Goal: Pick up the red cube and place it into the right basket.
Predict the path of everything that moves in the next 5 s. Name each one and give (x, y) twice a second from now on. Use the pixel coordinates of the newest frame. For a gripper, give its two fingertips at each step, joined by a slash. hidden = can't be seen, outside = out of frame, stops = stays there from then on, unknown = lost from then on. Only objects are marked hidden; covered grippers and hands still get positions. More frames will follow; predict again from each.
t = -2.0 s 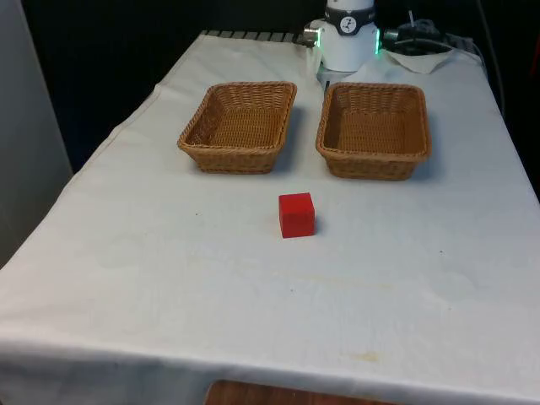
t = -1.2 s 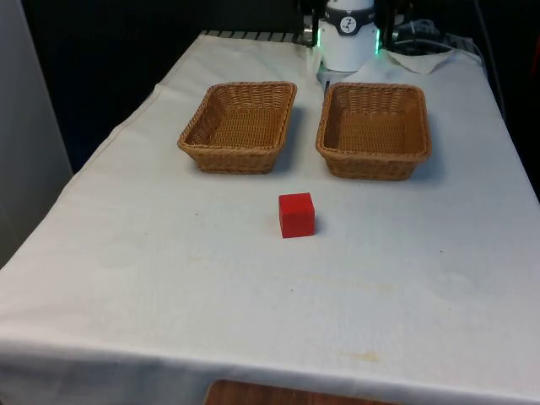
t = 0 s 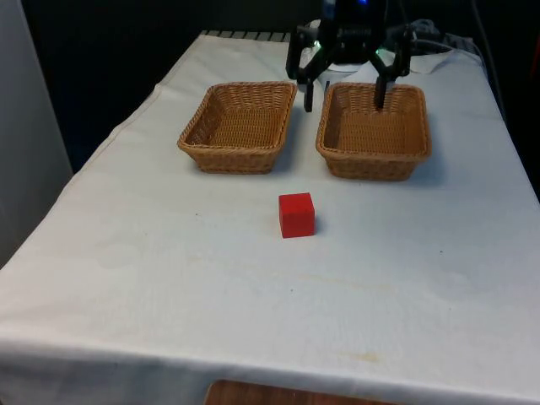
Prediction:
red cube: (297, 215) (297, 215) (297, 215) (297, 215) (297, 215) (297, 215) (297, 215) (299, 215) (301, 196) (300, 156) (294, 120)
black two-finger gripper: (308, 111)/(379, 108) (300, 136)/(365, 127) (290, 171)/(352, 161) (271, 183)/(332, 175) (272, 194)/(333, 188) (266, 205)/(327, 200) (270, 222)/(329, 216) (279, 228)/(323, 223) (283, 211)/(319, 207) (282, 171)/(319, 167) (277, 134)/(313, 129)

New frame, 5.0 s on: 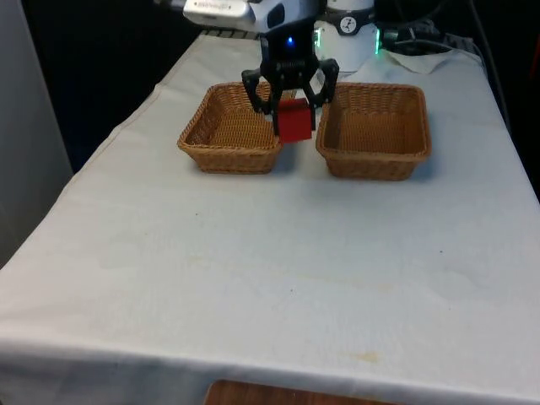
red cube: (294, 120) (284, 99) (268, 91) (253, 91) (241, 94) (245, 109) (245, 120) (246, 125) stops
black two-finger gripper: (277, 134)/(313, 129) (267, 113)/(303, 107) (253, 105)/(287, 99) (238, 105)/(271, 99) (226, 106)/(258, 100) (231, 120)/(260, 116) (228, 125)/(267, 120) (226, 123)/(272, 118) (225, 116)/(275, 111) (229, 99)/(281, 95) (235, 91)/(290, 87)

